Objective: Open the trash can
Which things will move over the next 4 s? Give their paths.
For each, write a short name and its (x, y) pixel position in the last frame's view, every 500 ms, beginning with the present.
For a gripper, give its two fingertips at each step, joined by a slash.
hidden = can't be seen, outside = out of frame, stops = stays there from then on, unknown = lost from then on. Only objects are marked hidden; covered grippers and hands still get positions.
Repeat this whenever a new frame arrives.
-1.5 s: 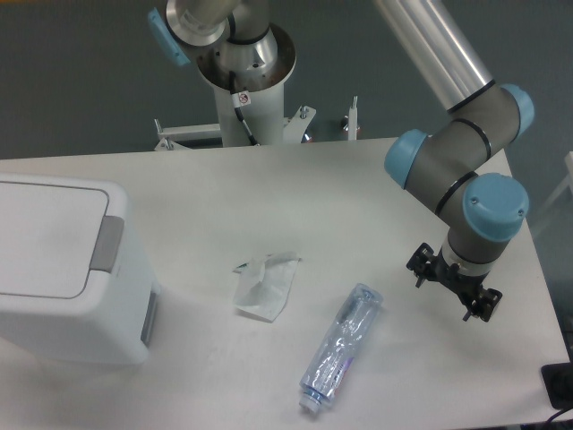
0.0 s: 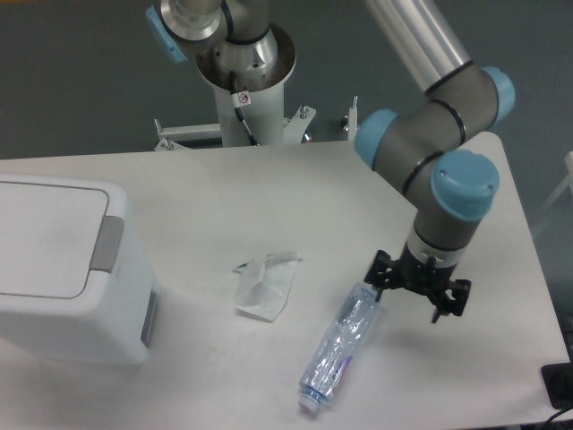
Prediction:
gripper: (436, 317)/(384, 298) (346, 327)/(287, 314) (245, 304)/(179, 288) (188, 276)/(120, 254) (176, 272)/(110, 250) (176, 274)/(111, 252) (176, 271)/(110, 249) (330, 301)/(263, 289) (422, 329)/(368, 311)

